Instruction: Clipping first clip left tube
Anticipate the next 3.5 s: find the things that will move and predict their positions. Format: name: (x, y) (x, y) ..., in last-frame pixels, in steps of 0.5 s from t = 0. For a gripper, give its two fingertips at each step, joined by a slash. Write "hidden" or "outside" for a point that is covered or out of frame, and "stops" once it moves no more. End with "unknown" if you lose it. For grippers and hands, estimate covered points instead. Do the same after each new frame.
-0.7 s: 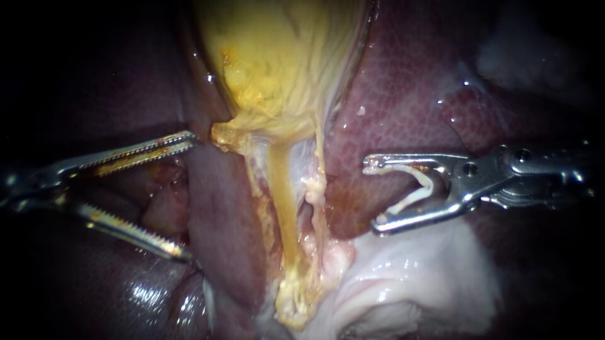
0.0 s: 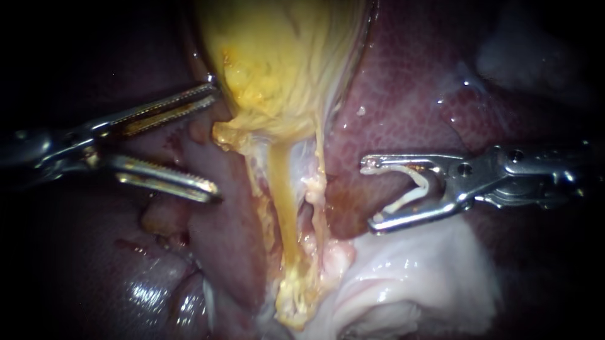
white surgical clip: (400, 188) (399, 188) (382, 197) (338, 223) (302, 249) (286, 270) (272, 280) (268, 277)
yellow gallbladder with duct: (279, 87) (278, 86) (273, 84) (265, 85) (265, 86) (270, 86) (276, 87) (276, 88)
left gripper: (216, 91)/(218, 195) (232, 114)/(234, 158) (228, 128)/(230, 136) (208, 132)/(209, 141) (210, 136)/(212, 144) (223, 132)/(225, 141) (244, 133)/(245, 141) (245, 134)/(246, 143)
right gripper: (361, 163)/(371, 228) (361, 163)/(370, 228) (344, 174)/(353, 236) (304, 200)/(308, 258) (276, 227)/(275, 284) (257, 253)/(264, 306) (237, 271)/(247, 304) (235, 278)/(239, 288)

